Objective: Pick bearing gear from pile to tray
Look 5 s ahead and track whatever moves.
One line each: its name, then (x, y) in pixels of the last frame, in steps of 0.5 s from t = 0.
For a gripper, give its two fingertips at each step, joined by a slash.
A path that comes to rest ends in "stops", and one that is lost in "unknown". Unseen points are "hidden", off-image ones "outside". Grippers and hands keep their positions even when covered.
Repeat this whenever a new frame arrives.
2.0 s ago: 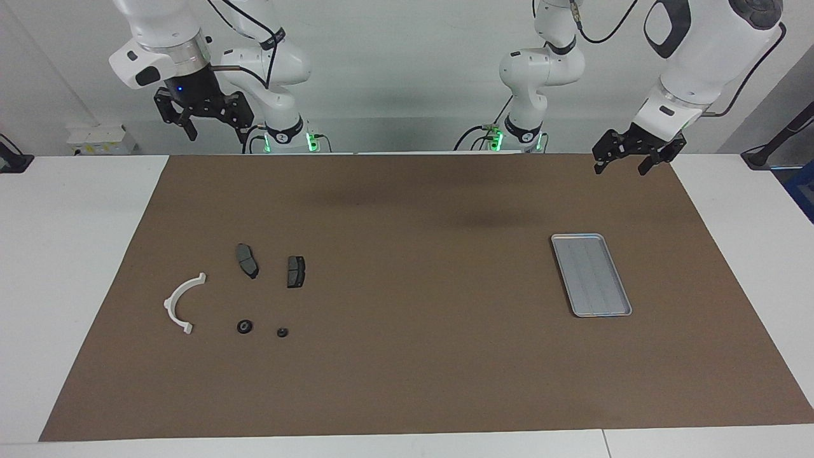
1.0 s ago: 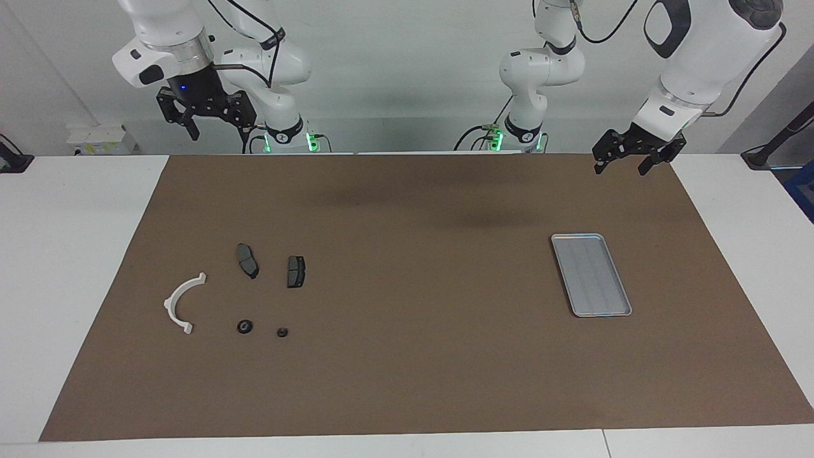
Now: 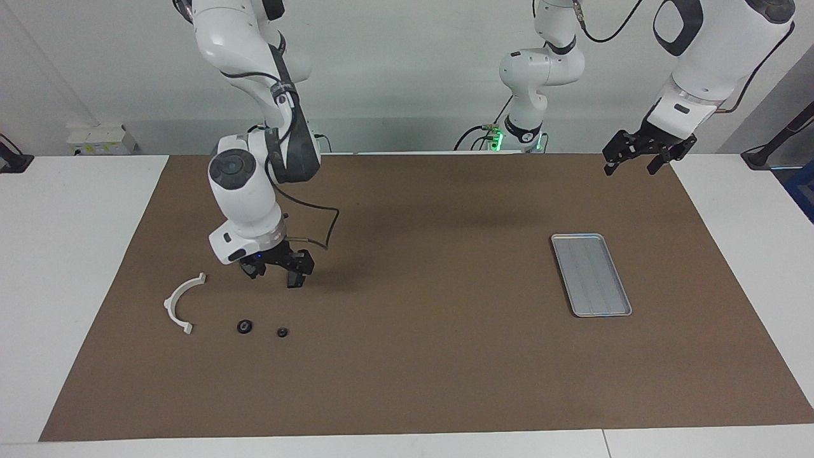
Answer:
small black bearing gear: (282, 332) (282, 332) (282, 332) (282, 332) (282, 332) (282, 332) (281, 332) (296, 302) (369, 266) (432, 250) (440, 267)
robot's left gripper: (610, 172)/(650, 171) (607, 178)/(646, 176) (605, 180)/(643, 177) (597, 177)/(635, 175) (596, 176)/(634, 174) (596, 177)/(633, 174) (594, 178)/(632, 176) (591, 180)/(628, 177) (589, 184)/(626, 181) stops
robot's right gripper: (264, 271)/(301, 277) (270, 306)/(304, 316) (263, 320)/(298, 330) (258, 322)/(289, 332) (262, 324)/(289, 333) (269, 328)/(284, 334) (272, 330)/(281, 334) (276, 307)/(285, 310) (377, 245)/(386, 250) (434, 250)/(441, 255) (439, 269)/(445, 274)

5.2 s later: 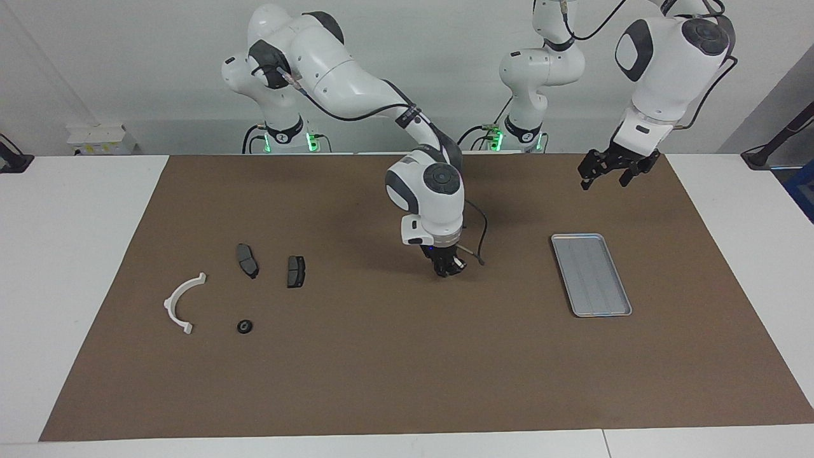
small black bearing gear: (443, 274) (440, 272) (439, 271) (439, 271) (439, 271) (439, 271) (439, 271) (439, 271) (442, 271) (498, 271) (614, 236)
larger black bearing gear: (244, 327) (244, 327) (244, 327) (244, 327) (244, 327) (244, 327) (244, 327) (244, 327) (245, 325) (243, 311) (321, 257)
robot's left gripper: (586, 187)/(622, 184) (564, 191)/(599, 187) (537, 205)/(572, 199) (439, 246)/(473, 237) (420, 266)/(449, 258) (432, 274)/(460, 265) (426, 271)/(454, 263) (428, 272)/(451, 266) (435, 272)/(446, 269) (493, 273)/(501, 271) (621, 231)/(631, 230)
robot's right gripper: (439, 271)/(445, 276) (428, 263)/(444, 275) (340, 271)/(372, 291) (228, 303)/(265, 316) (218, 323)/(252, 336) (224, 321)/(256, 335) (228, 320)/(257, 335) (237, 323)/(253, 332) (237, 323)/(249, 329) (235, 307)/(247, 313) (302, 248)/(314, 255)

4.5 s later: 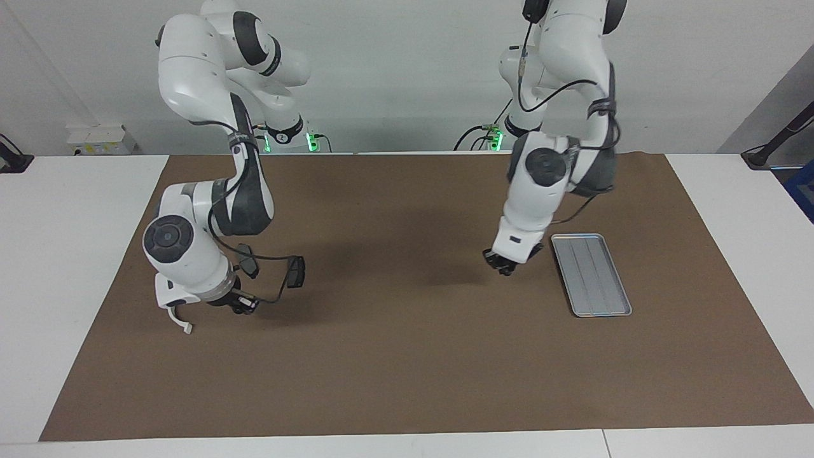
small black bearing gear: (504, 271) (620, 234) (600, 243) (585, 249) (579, 252) stops
larger black bearing gear: (243, 309) (325, 254) (415, 250) (443, 267) (448, 278) stops
robot's left gripper: (501, 271)/(510, 269) (624, 231)/(634, 230) (597, 247)/(605, 247) (581, 250)/(589, 250) (576, 252)/(584, 252) (573, 253)/(583, 253) (569, 242)/(601, 240) (482, 236)/(516, 229) (441, 256)/(474, 249) (439, 276)/(471, 268) (434, 280)/(466, 273)
robot's right gripper: (235, 305)/(247, 311) (310, 246)/(322, 254) (412, 240)/(422, 249) (439, 267)/(449, 275) (443, 275)/(452, 283) (437, 273)/(451, 285) (379, 278)/(405, 301) (296, 288)/(329, 306) (257, 293)/(294, 306) (223, 297)/(265, 302) (183, 273)/(232, 272)

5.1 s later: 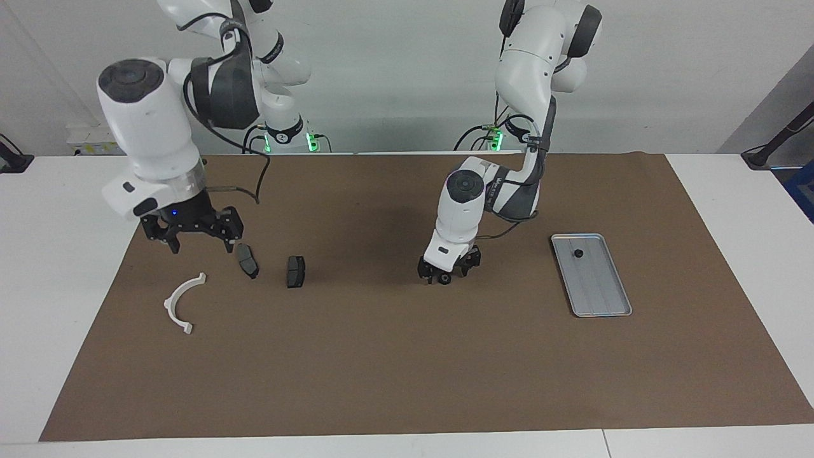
larger black bearing gear: (444, 277) (444, 277) (444, 277) (444, 277) (451, 279) (486, 281) (592, 256) (625, 261) (608, 274) (597, 280) (593, 279)
robot's left gripper: (430, 282)/(462, 275) (433, 287)/(463, 280) (436, 287)/(462, 281) (434, 284)/(460, 278) (438, 284)/(453, 280) (466, 288)/(478, 284) (603, 252)/(617, 250) (628, 266)/(641, 266) (605, 278)/(618, 277) (594, 284)/(607, 283) (586, 282)/(599, 281)
robot's right gripper: (179, 250)/(229, 250) (190, 175)/(238, 176) (204, 158)/(250, 157) (207, 153)/(253, 151) (202, 156)/(248, 155) (202, 156)/(248, 155) (202, 156)/(248, 155) (195, 155)/(242, 156) stops

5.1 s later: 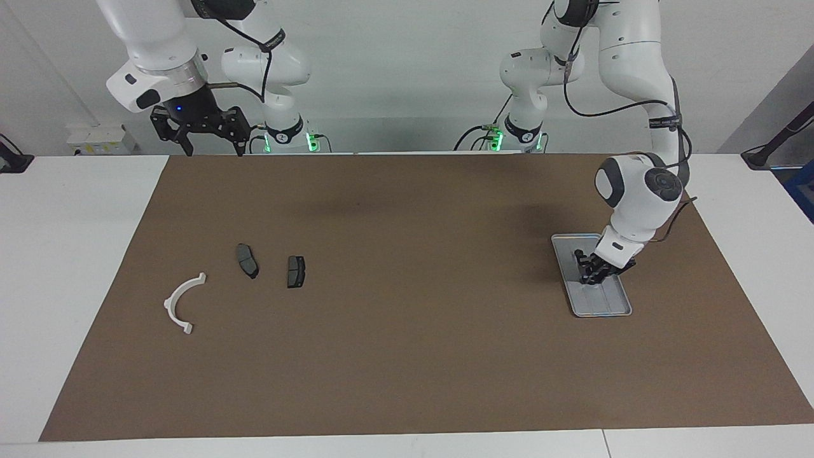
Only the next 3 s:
robot's left gripper: (585, 282)/(599, 281) (594, 262)/(629, 260) (643, 195)/(682, 190) (618, 165)/(659, 162) (609, 168)/(650, 166) (605, 169)/(646, 168) (600, 170)/(641, 170)

